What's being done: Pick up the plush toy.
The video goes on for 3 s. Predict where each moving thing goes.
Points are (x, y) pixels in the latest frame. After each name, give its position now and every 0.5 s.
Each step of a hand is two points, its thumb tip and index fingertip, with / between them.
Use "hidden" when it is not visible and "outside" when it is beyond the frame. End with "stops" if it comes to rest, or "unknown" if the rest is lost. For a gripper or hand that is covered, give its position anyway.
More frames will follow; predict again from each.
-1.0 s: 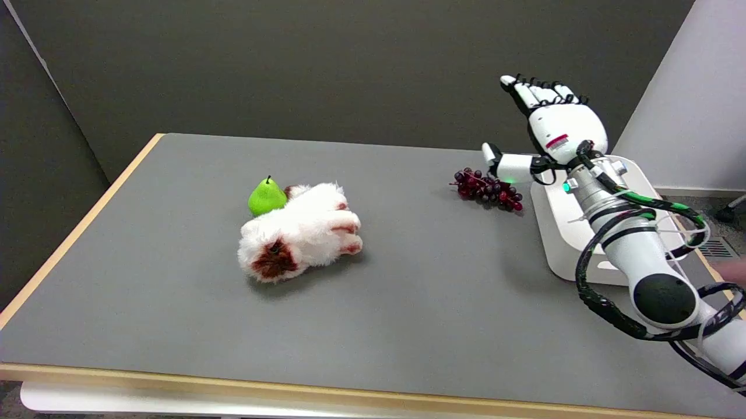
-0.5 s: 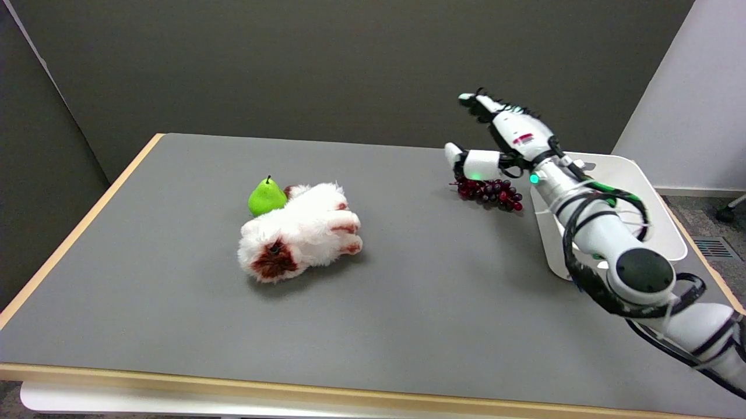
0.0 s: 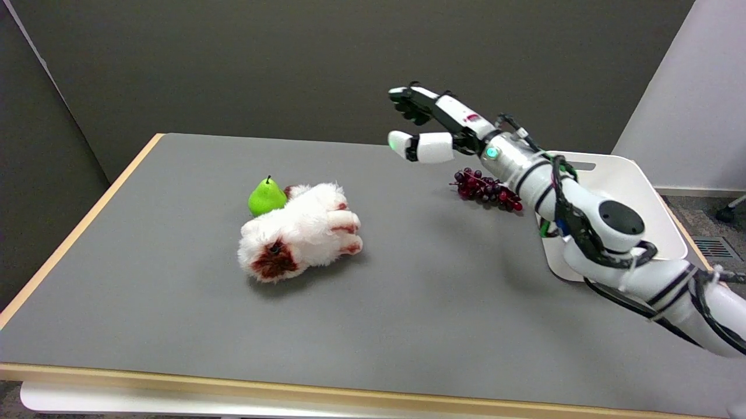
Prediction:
white plush toy: (300, 232) (300, 232) (300, 232) (300, 232) (302, 234) (307, 238) (312, 241)
white robot hand: (392, 137)/(392, 94) (352, 152)/(342, 101) (331, 183)/(310, 122) (318, 221)/(284, 147) (313, 242)/(278, 169) (315, 251)/(285, 190) (317, 260)/(291, 210)

